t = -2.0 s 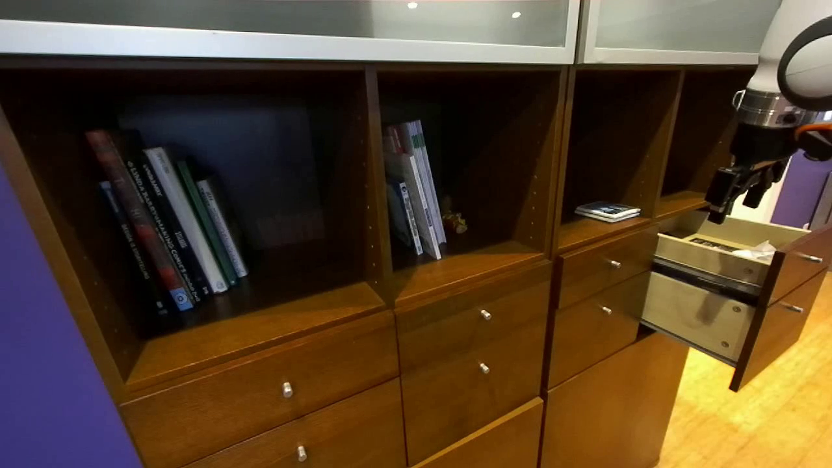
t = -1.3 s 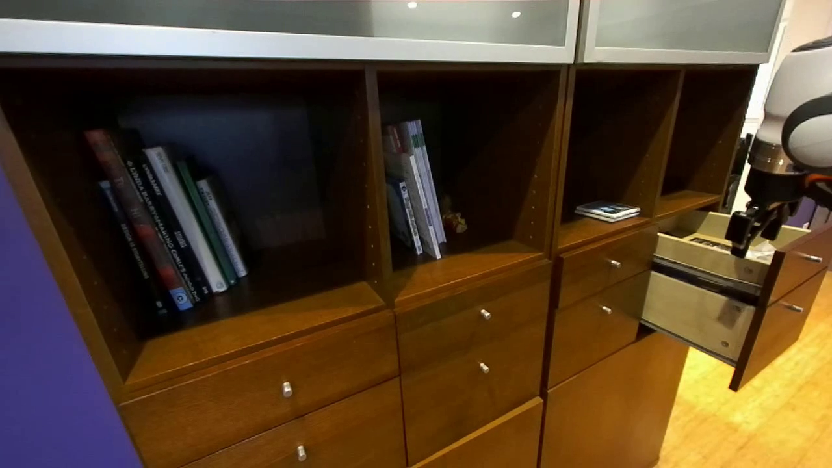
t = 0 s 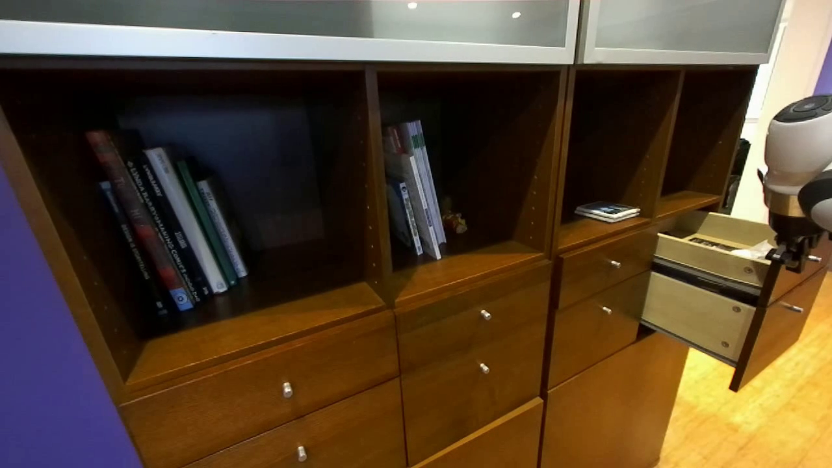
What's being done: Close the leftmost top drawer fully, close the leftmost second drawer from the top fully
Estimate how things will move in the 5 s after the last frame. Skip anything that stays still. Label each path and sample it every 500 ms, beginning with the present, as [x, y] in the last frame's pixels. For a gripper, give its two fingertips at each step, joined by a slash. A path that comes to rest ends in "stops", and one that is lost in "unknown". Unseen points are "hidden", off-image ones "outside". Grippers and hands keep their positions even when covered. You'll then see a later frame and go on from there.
shallow wooden drawer: [745, 254] [731, 250] [717, 246] [702, 241] [687, 236] [680, 233] stops
gripper: [795, 267]/[794, 268] [761, 259]/[761, 259] [737, 258]/[736, 258] [711, 250]/[711, 250] [686, 243]/[686, 243] [672, 246]/[672, 246] [685, 274]/[685, 274] [751, 280]/[750, 280] [781, 289]/[780, 289] [799, 305]/[798, 305] [786, 319]/[786, 319]

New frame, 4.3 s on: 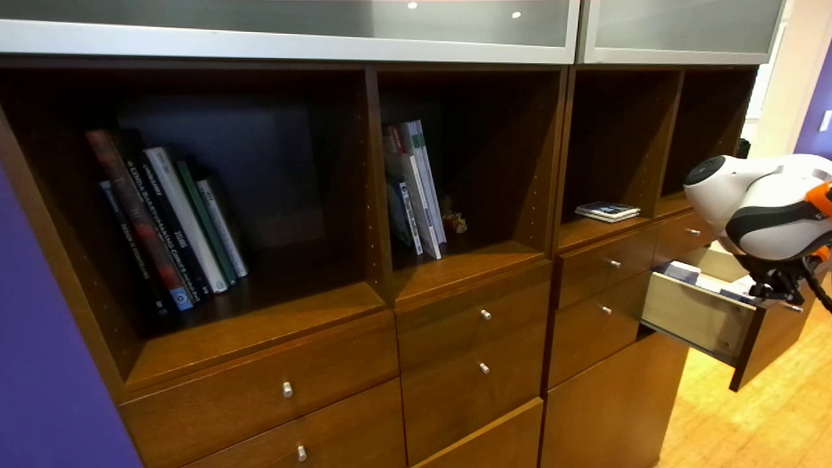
deep wooden drawer: [732, 311] [732, 311] [727, 309] [708, 304] [691, 297] [677, 292] [664, 286] stops
gripper: [794, 299]/[794, 299] [795, 316]/[794, 316] [770, 317]/[770, 317] [739, 305]/[739, 305] [709, 289]/[709, 289] [687, 283]/[687, 283] [671, 280]/[670, 280] [666, 292]/[665, 292] [710, 293]/[692, 301] [800, 236]/[765, 249] [821, 198]/[788, 204]

